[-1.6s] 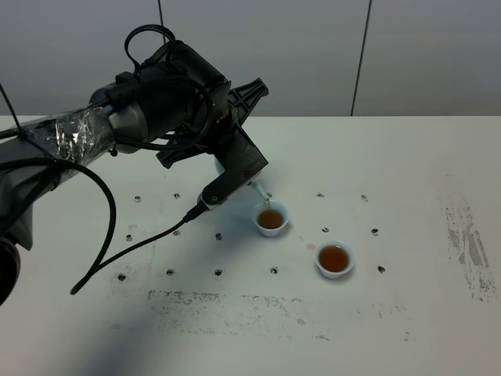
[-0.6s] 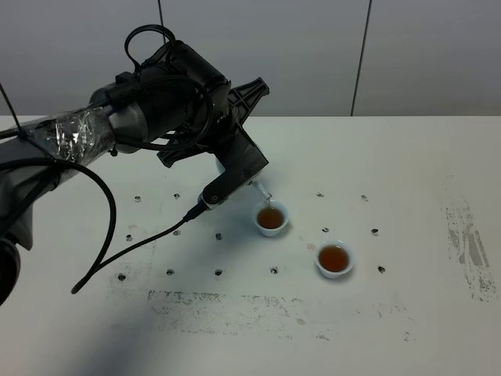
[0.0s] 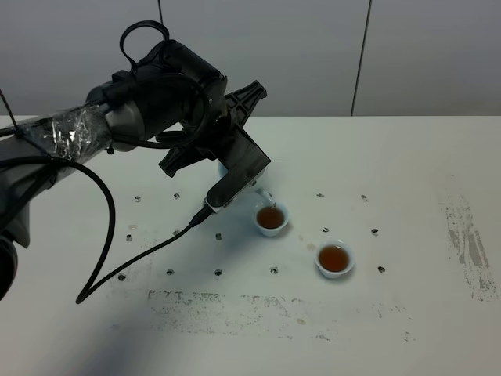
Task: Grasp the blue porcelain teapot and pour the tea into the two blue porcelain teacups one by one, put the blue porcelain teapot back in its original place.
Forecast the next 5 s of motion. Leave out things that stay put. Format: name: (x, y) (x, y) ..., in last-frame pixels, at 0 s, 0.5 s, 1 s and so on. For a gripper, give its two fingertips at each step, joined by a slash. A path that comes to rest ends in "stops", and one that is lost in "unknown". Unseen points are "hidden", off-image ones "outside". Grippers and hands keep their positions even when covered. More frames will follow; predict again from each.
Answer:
pale blue porcelain teapot: (241, 165) (229, 145) (215, 146) (227, 204) (239, 235) (238, 244) (234, 248) (234, 229) (208, 210) (154, 180) (86, 162)
black robot gripper: (223, 141)/(215, 149) (204, 126)/(199, 135) (186, 132)/(182, 141) (195, 198)/(193, 208) (208, 234)/(206, 243) (208, 244)/(207, 254) (205, 249)/(205, 259) (202, 231)/(203, 240) (176, 216)/(180, 225) (125, 189)/(133, 197) (57, 171)/(67, 177)

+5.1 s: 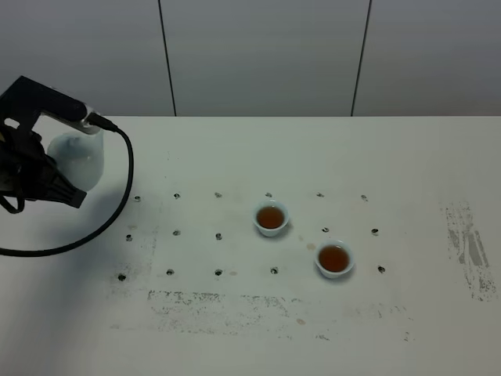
pale blue porcelain teapot: (75, 161) (80, 191) (105, 212) (115, 218) (126, 217) (134, 217) (133, 218) (126, 220) stops
black robot gripper: (46, 170)/(56, 175) (55, 207)/(66, 211) (83, 230)/(94, 233) (93, 235)/(104, 239) (104, 235)/(115, 239) (112, 235)/(123, 240) (111, 236)/(122, 241) (104, 237)/(115, 241) (103, 237)/(116, 242) (99, 237)/(119, 244) (95, 234)/(122, 242)

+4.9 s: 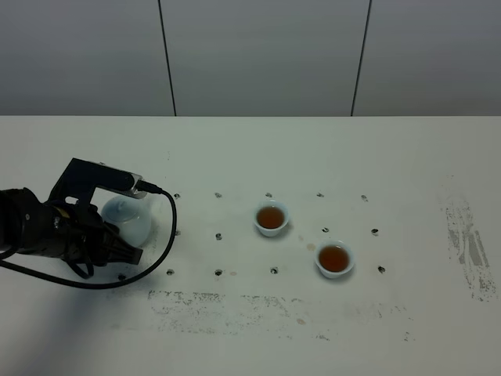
black robot gripper: (95, 237)/(121, 245) (94, 217)/(123, 223) (93, 197)/(125, 200) (19, 136)/(48, 143) outside outside outside outside outside outside outside

